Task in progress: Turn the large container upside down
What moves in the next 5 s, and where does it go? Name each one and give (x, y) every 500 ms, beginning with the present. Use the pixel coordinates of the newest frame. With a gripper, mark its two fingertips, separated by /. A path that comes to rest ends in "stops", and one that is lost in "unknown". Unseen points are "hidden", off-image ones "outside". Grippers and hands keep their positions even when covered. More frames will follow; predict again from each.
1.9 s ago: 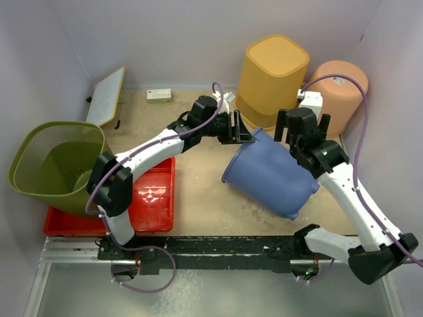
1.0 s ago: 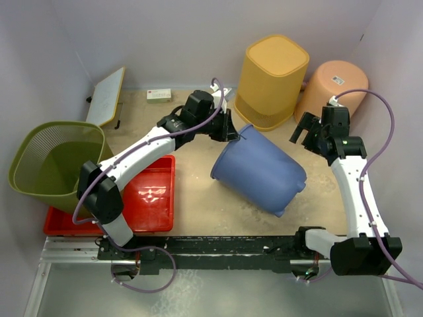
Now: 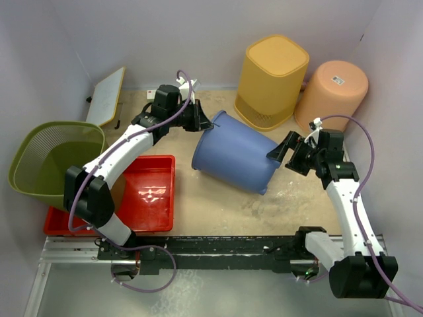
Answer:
blue plastic bucket: (236, 153) (236, 153) (236, 152) (236, 147) (246, 154) (262, 168) (261, 167) (233, 173) (217, 180) (216, 179) (220, 178)
robot's left gripper: (211, 126)/(212, 127) (212, 125)/(213, 125) (212, 126)/(213, 126) (210, 123)/(211, 123) (211, 120)/(212, 120) (231, 143)/(232, 143) (230, 146)/(231, 146) (217, 146)/(221, 146) (210, 137)/(217, 137) (179, 112)/(190, 112) (159, 145)/(171, 145)
robot's right gripper: (268, 155)/(285, 164) (262, 156)/(275, 166) (263, 155)/(276, 164) (263, 150)/(276, 157) (266, 132)/(278, 136) (264, 120)/(273, 120) (263, 121)/(272, 120) (270, 119)/(287, 121) (272, 125)/(291, 126) (244, 138)/(261, 131) (232, 147)/(251, 138)

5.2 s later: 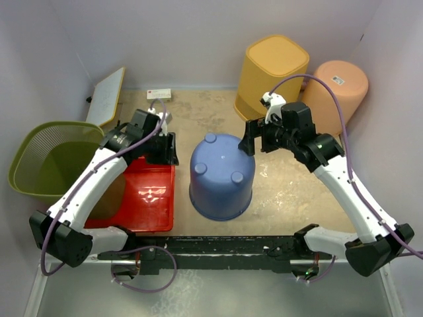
blue plastic bucket: (222, 177) (245, 167) (272, 172) (300, 179) (315, 182) (316, 181) (326, 182) (334, 183) stops
olive green mesh basket: (67, 168) (67, 168) (67, 168) (67, 168) (67, 168) (67, 168) (67, 168) (67, 168) (67, 168) (70, 169) (87, 153)
robot's left gripper: (167, 163)/(178, 163) (206, 168)/(215, 169) (201, 150)/(213, 150) (253, 164)/(263, 166) (241, 145)/(250, 144) (172, 113)/(182, 109) (170, 102)/(183, 100) (143, 94)/(158, 92) (86, 122)/(105, 116) (100, 143)/(107, 141) (123, 123)/(124, 123)
robot's right gripper: (241, 145)/(263, 138) (269, 138)/(296, 136) (281, 130)/(311, 129) (276, 127)/(305, 126) (272, 133)/(300, 129) (246, 154)/(268, 146) (269, 171)/(296, 169) (258, 147)/(283, 149) (241, 145)/(263, 146) stops

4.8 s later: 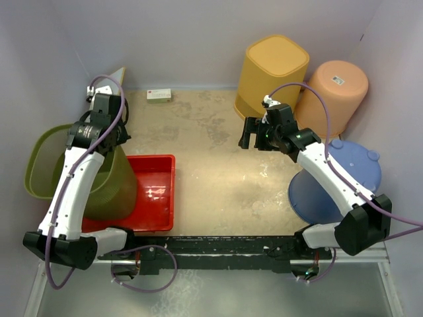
blue plastic bucket: (334, 183) (334, 183) (334, 183) (334, 183) (334, 183) (336, 184) (344, 187) (351, 190) (355, 192) stops
olive green mesh basket: (81, 171) (102, 116) (178, 108) (225, 132) (244, 140) (253, 142) (253, 139) (253, 136) (254, 134) (255, 132) (249, 134)
red plastic tray: (112, 195) (120, 174) stops
robot's left gripper: (117, 137)/(118, 136) (115, 84)/(116, 83) (186, 75)/(187, 74) (228, 102)/(229, 102) (225, 119)/(234, 117) (213, 119)/(225, 119) (206, 114)/(218, 115) (203, 111)/(215, 111) (199, 108)/(210, 108) (203, 113)/(214, 113) (208, 116)/(216, 117)
robot's right gripper: (240, 143)/(262, 145) (240, 143)/(262, 145) (266, 129)/(292, 133) (298, 118)/(328, 126) (286, 123)/(315, 128) (268, 130)/(294, 131) (288, 138)/(315, 145) (307, 148)/(335, 157) (274, 123)/(298, 128) (284, 122)/(306, 130) (278, 124)/(297, 132)

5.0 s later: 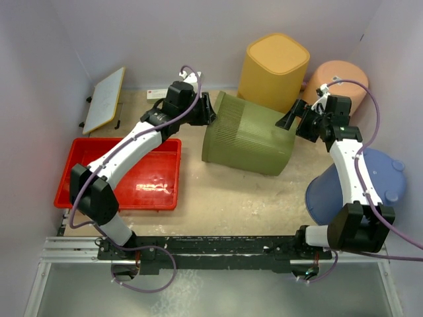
olive green mesh basket: (249, 134) (243, 133) (250, 126) (273, 130) (279, 139) (307, 132) stops
red plastic tray: (120, 174) (120, 174) (120, 174) (120, 174) (120, 174) (120, 174) (120, 174) (120, 174) (132, 173) (158, 153) (205, 117)
robot's left gripper: (209, 117)/(216, 117) (208, 115)/(213, 115) (210, 112)/(214, 112) (235, 133)/(239, 134) (243, 139)/(247, 139) (280, 140)/(284, 140) (240, 135)/(247, 136) (178, 153)/(194, 154) (188, 166)/(192, 166) (217, 145)/(219, 145) (237, 104)/(239, 104)
robot's right gripper: (277, 124)/(294, 132) (273, 123)/(287, 131) (278, 105)/(292, 114) (265, 96)/(274, 99) (266, 100)/(281, 104) (293, 104)/(318, 111) (294, 114)/(319, 120) (289, 115)/(314, 121) stops

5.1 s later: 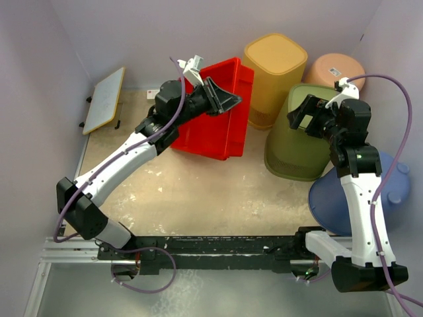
red plastic tray: (213, 111) (223, 109) (216, 116) (187, 127) (179, 132) (184, 135) (192, 145) (192, 145) (197, 148) (219, 163) (221, 164)
robot's left gripper: (240, 99)/(241, 99) (231, 96)/(231, 95) (210, 104)/(209, 104) (170, 129)/(170, 130) (159, 139)/(158, 138) (164, 159)/(171, 152) (159, 182)/(173, 171) (156, 146)/(175, 136) (159, 142)/(174, 134) (169, 137)/(187, 134) (146, 115)/(167, 107)
robot's right gripper: (290, 114)/(314, 120) (291, 114)/(315, 120) (291, 114)/(315, 120) (290, 114)/(314, 120) (288, 114)/(312, 120) (288, 114)/(311, 120) (286, 114)/(309, 120) (285, 114)/(308, 120) (286, 115)/(309, 121) (285, 113)/(309, 119) (280, 112)/(303, 109)

